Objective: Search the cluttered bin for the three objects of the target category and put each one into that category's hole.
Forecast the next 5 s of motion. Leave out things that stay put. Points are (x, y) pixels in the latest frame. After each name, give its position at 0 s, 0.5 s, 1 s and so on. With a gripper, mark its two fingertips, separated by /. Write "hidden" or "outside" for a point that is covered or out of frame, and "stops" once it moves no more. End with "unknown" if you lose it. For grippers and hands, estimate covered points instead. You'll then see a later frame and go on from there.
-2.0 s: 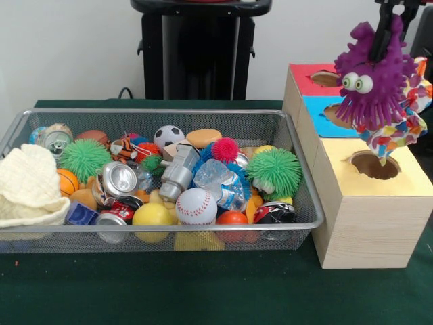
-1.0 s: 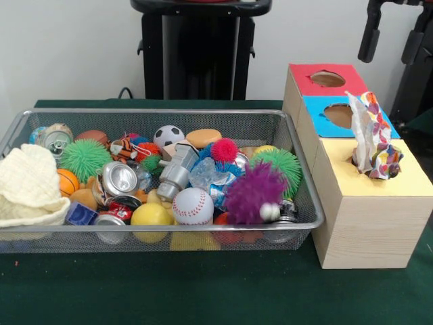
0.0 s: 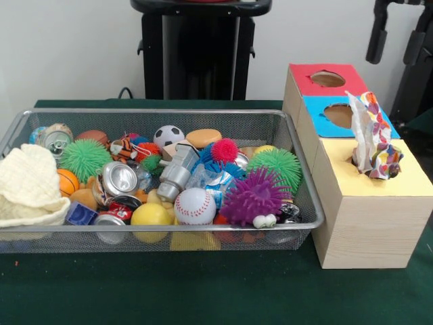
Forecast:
gripper: (403, 63)/(375, 62) (393, 66)/(393, 66) (398, 75)/(398, 75) (397, 88)/(397, 88) (396, 89)/(396, 89) (394, 89)/(394, 89) (389, 91)/(389, 91) (387, 94)/(387, 94) (386, 99)/(386, 99) (383, 101)/(383, 101) (380, 103)/(380, 103)

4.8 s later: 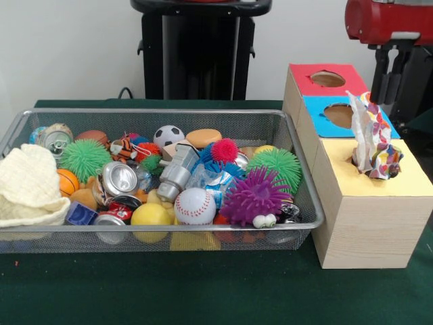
gripper: (380, 103)/(380, 103) (380, 110)/(380, 110) (378, 133)/(378, 133) (368, 143)/(368, 143) (350, 142)/(350, 142) (349, 137)/(349, 137) (357, 131)/(357, 131) (363, 127)/(363, 127) (361, 129)/(361, 129) (356, 134)/(356, 134) (343, 137)/(343, 137)

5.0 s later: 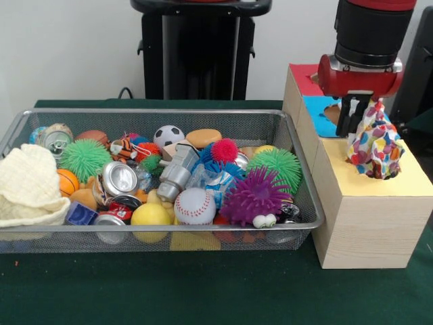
gripper: (343, 137)/(343, 137) (349, 127)/(349, 127) (362, 99)/(362, 99) (379, 90)/(379, 90) (378, 92)/(378, 92) (369, 107)/(369, 107) (366, 132)/(366, 132) (364, 141)/(364, 141) (366, 135)/(366, 135) (362, 130)/(362, 130) (362, 141)/(362, 141)

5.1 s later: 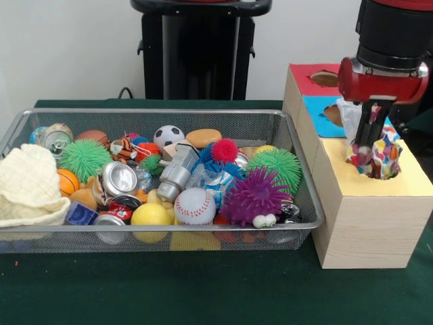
crumpled polka-dot paper: (372, 144) (371, 149) (370, 156) (371, 165) (371, 169) (371, 171) (371, 171) (372, 175) (372, 171) (367, 157) (366, 152)
gripper: (363, 145)/(363, 145) (361, 164)/(361, 164) (364, 180)/(364, 180) (359, 192)/(359, 192) (356, 198)/(356, 198) (356, 201)/(356, 201) (355, 202)/(355, 202) (354, 205)/(354, 205) (354, 201)/(354, 201) (362, 155)/(362, 155) (373, 114)/(373, 114)

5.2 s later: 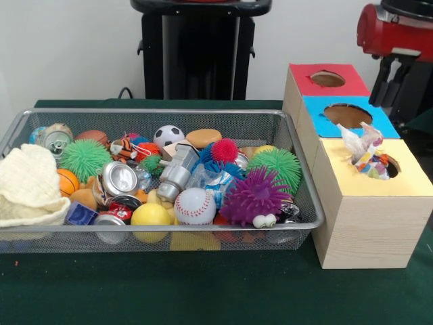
crumpled polka-dot paper: (367, 151) (367, 151) (367, 151) (367, 151) (367, 151) (367, 152) (365, 153) (369, 155) (371, 158) stops
gripper: (378, 104)/(378, 104) (382, 97)/(382, 97) (366, 112)/(366, 112) (355, 128)/(355, 128) (351, 136)/(351, 136) (350, 141)/(350, 141) (346, 141)/(346, 141) (353, 140)/(353, 140) (357, 146)/(357, 146) (354, 153)/(354, 153) (353, 154)/(353, 154)

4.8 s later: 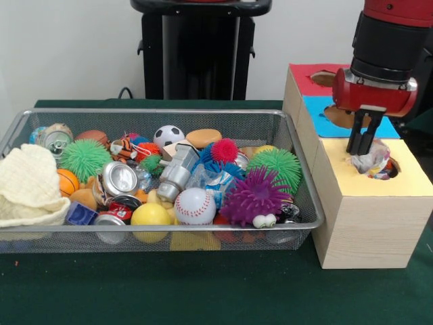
gripper: (354, 154)/(354, 154) (349, 155)/(349, 155) (346, 155)/(346, 155) (346, 155)/(346, 155) (346, 155)/(346, 155) (346, 155)/(346, 155) (346, 155)/(346, 155) (345, 155)/(345, 155) (346, 154)/(346, 154) (356, 135)/(356, 135) (370, 120)/(370, 120)

